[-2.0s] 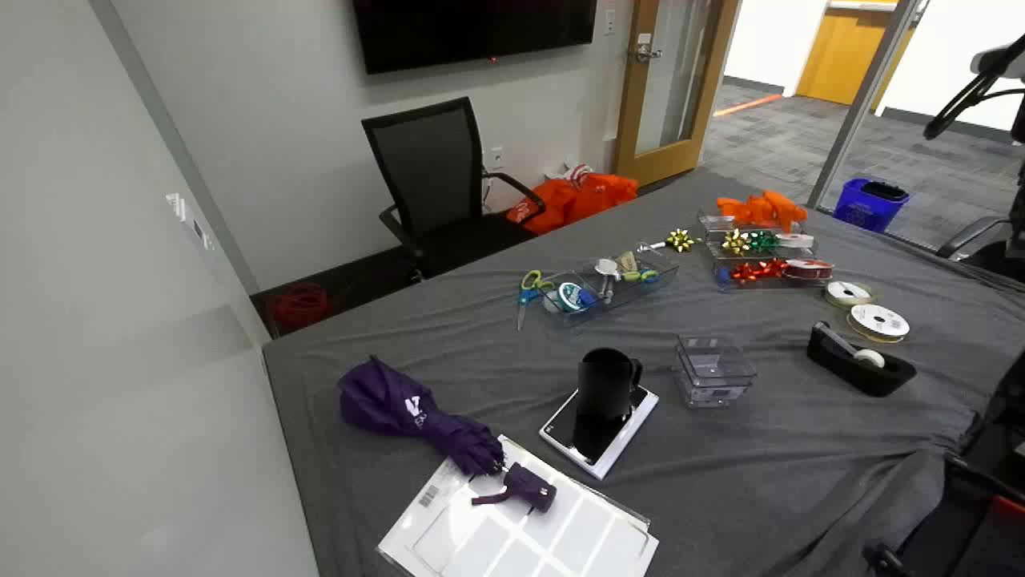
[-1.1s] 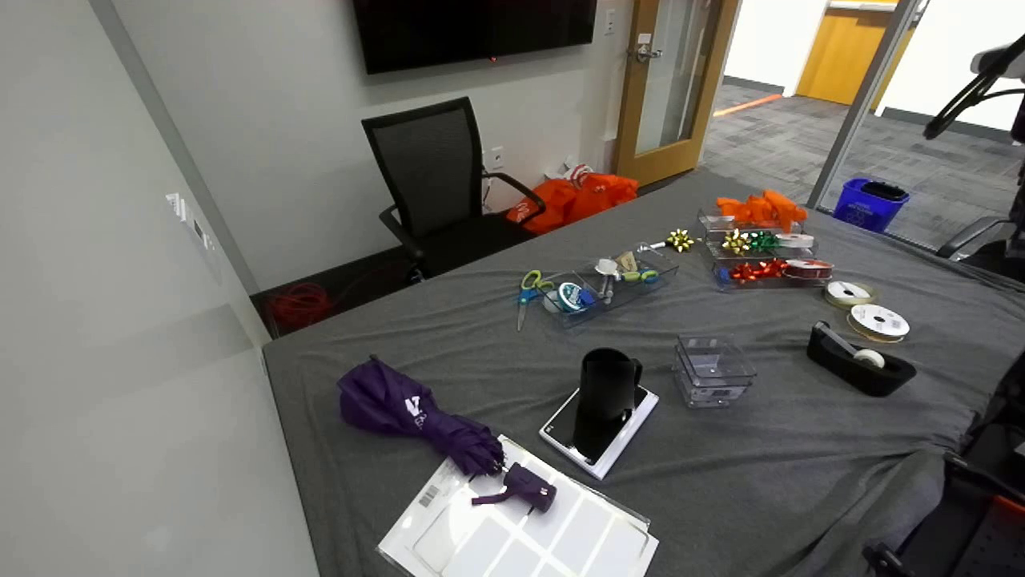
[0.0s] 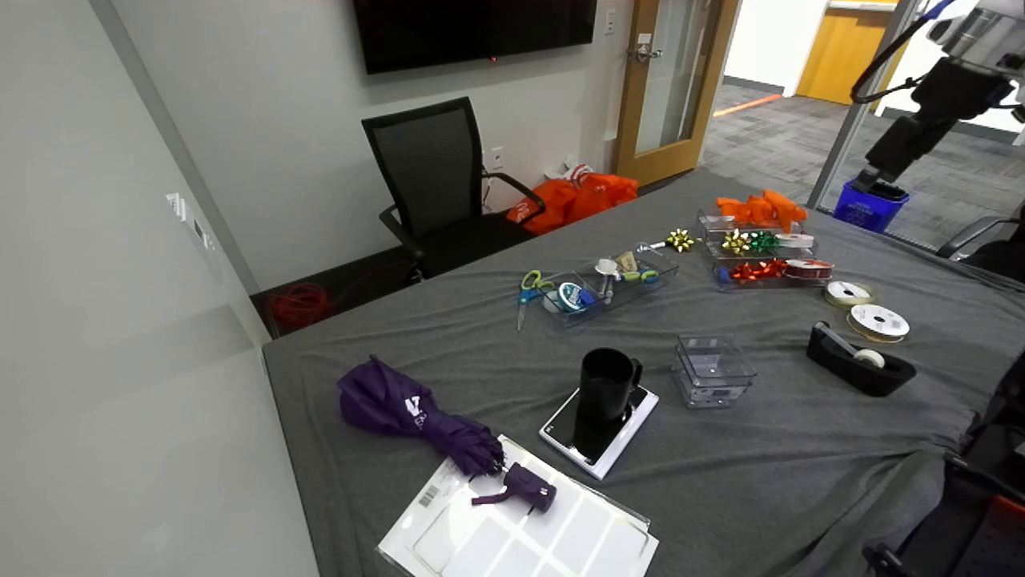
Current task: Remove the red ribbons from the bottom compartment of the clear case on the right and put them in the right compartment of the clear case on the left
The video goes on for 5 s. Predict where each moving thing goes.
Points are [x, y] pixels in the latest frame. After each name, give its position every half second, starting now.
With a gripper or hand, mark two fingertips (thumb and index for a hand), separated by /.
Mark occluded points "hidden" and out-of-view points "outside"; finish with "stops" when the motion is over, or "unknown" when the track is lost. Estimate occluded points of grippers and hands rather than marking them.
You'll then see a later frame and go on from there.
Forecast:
gripper: [887, 177]/[862, 188] [851, 179]/[812, 180] [851, 175]/[808, 174] [845, 176]/[801, 175] [809, 214]/[766, 214] [791, 234]/[752, 238] [795, 246]/[759, 254] [793, 253]/[760, 262] [793, 253]/[759, 262] [785, 259]/[765, 264] [775, 262]/[775, 262]

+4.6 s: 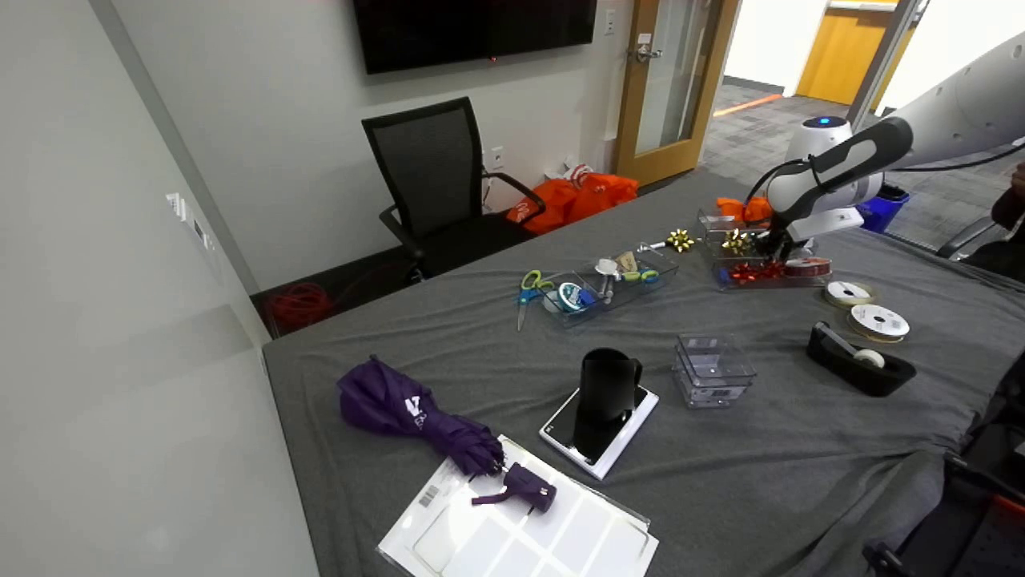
red ribbon bow: [769, 271] [770, 270] [770, 269] [768, 261] [750, 251] [696, 240] [658, 239] [646, 252] [644, 261] stops
operator's hand: outside outside outside outside outside [952, 117]/[937, 134] [921, 145]/[908, 166] [924, 155]/[913, 176] outside outside outside
gripper: [783, 260]/[767, 264] [775, 262]/[775, 262] [780, 259]/[780, 259] [788, 254]/[788, 254] [764, 244]/[763, 244] [707, 232]/[707, 232] [670, 235]/[670, 234] [663, 251]/[658, 249] [683, 249]/[659, 240] [736, 239]/[701, 233] [771, 248]/[739, 249]

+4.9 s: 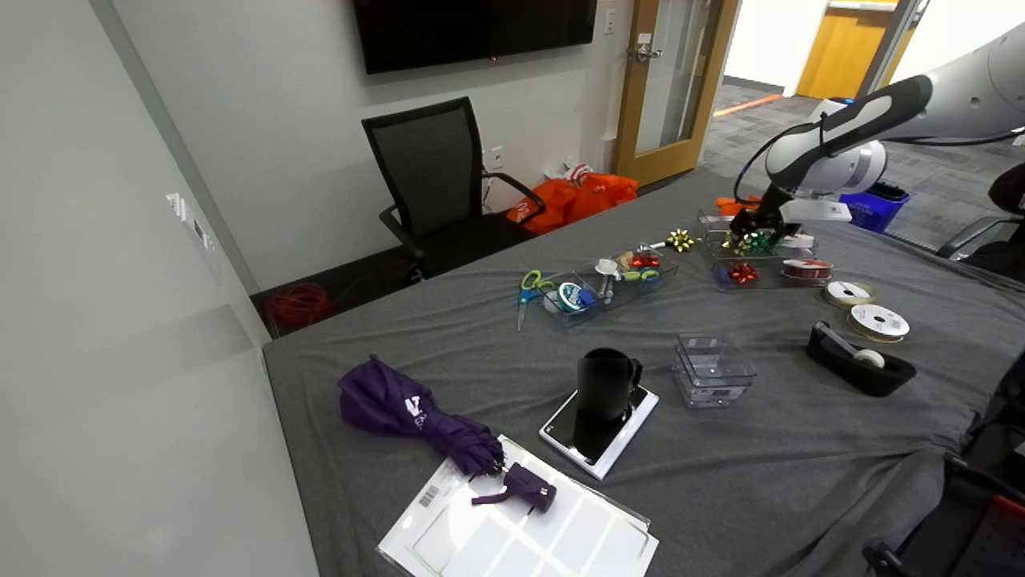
red ribbon bow: [743, 274] [743, 274] [743, 274] [743, 274] [743, 274] [743, 274] [743, 272] [743, 271] [724, 260] [704, 248] [672, 229]
operator's hand: outside outside outside outside outside [1015, 168]/[1004, 181] outside outside outside [951, 109]/[945, 122] [933, 116]/[921, 136]
gripper: [768, 246]/[736, 247] [780, 256]/[749, 259] [782, 258]/[751, 262] [782, 259]/[752, 262] [772, 261]/[743, 263] [758, 265]/[744, 266] [750, 267]/[742, 267] [746, 267]/[746, 267] [757, 260]/[757, 260] [735, 250]/[734, 250] [675, 232]/[675, 232]

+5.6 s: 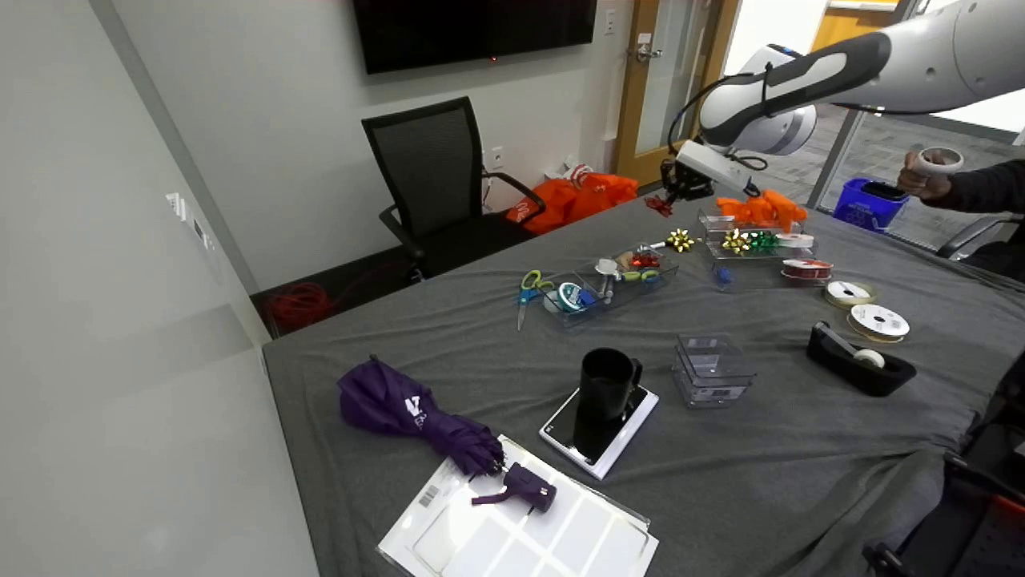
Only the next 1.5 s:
red ribbon bow: [658, 205] [655, 237] [647, 252] [643, 253]
operator's hand: [911, 154]/[902, 173] [935, 157]/[920, 178] [947, 157]/[932, 174] outside
gripper: [667, 206]/[667, 206] [663, 235]/[663, 235] [654, 250]/[654, 250] [661, 252]/[648, 247]

